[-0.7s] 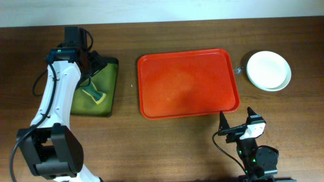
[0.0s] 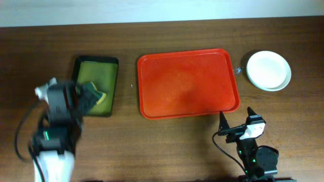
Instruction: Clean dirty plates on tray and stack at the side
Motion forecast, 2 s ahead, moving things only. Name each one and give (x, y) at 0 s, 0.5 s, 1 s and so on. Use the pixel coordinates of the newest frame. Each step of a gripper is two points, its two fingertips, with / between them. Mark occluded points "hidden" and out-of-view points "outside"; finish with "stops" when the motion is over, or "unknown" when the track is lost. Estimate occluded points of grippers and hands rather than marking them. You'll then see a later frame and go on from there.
robot's left gripper: (62, 109)/(84, 90) (74, 121)/(101, 115) (80, 116)/(107, 114) stops

